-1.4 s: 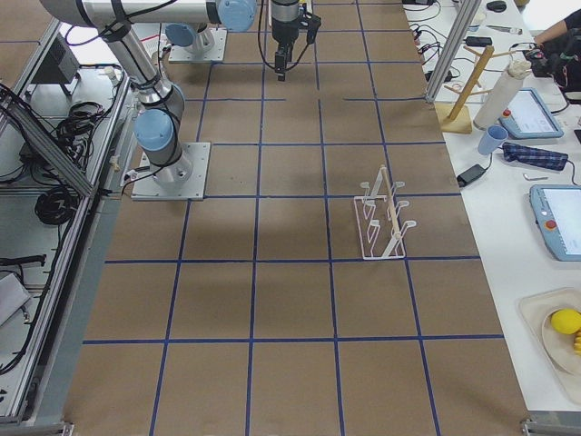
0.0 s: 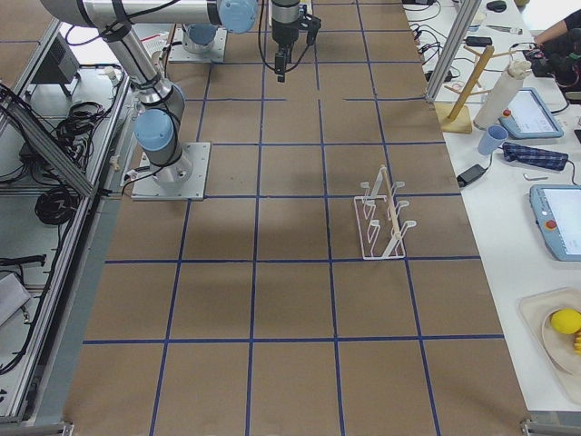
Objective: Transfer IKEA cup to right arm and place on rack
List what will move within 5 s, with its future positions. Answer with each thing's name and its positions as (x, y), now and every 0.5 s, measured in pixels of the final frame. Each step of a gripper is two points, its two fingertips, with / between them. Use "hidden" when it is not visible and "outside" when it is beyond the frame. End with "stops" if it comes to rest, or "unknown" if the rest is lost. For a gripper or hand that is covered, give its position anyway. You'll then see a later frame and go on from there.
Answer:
robot's left gripper: outside outside outside/(300, 4) (310, 5)/(300, 11) (306, 10)/(305, 10) (309, 2)/(309, 2) outside outside outside outside outside
robot's right gripper: (288, 64)/(281, 82) (288, 64)/(281, 82) (288, 64)/(282, 82) (291, 60)/(285, 79) (296, 43)/(292, 66) (299, 5)/(295, 34) outside/(304, 4) outside/(312, 0) outside/(311, 7) outside/(311, 4) outside/(309, 0)

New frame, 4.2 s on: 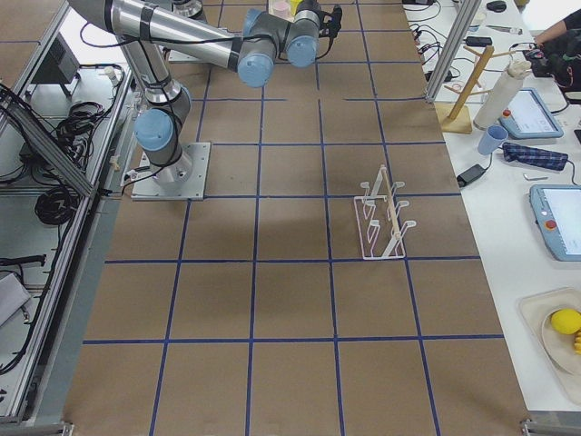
light blue cup: hidden hidden hidden hidden hidden hidden hidden hidden hidden (313, 13) (303, 52)
robot's right gripper: outside/(311, 7) outside/(311, 3) outside outside outside outside outside outside outside (317, 3)/(307, 23) (304, 48)/(296, 68)

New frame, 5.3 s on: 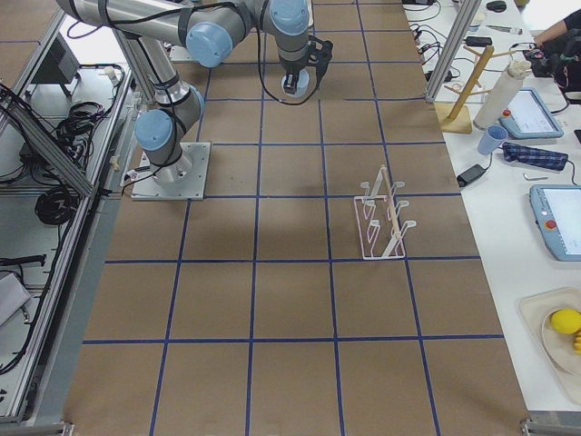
light blue cup: (296, 83) (313, 108) (329, 134) (343, 153) (352, 164) (362, 176) (361, 181) (361, 185) (361, 189) (361, 192) (361, 194)
robot's right gripper: (299, 71)/(294, 90) (304, 103)/(301, 120) (327, 126)/(327, 142) (346, 142)/(349, 157) (359, 155)/(362, 170) (361, 164)/(364, 179) (361, 168)/(363, 184) (360, 172)/(361, 188) (358, 176)/(360, 192) (358, 178)/(359, 196) (353, 164)/(355, 187)

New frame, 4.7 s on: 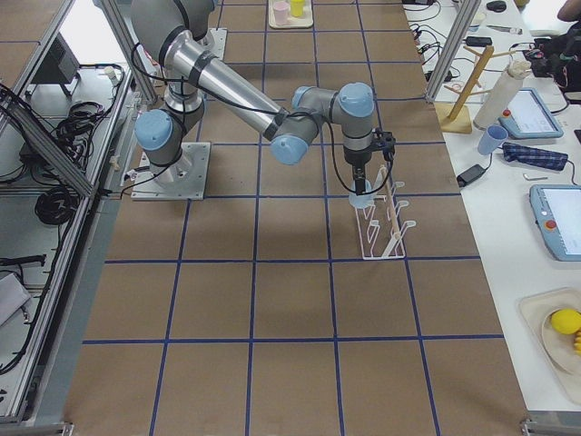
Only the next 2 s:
robot's right gripper: (358, 173)/(360, 195) (341, 148)/(343, 170) (314, 98)/(312, 120) (300, 66)/(296, 85) (289, 59)/(285, 78)

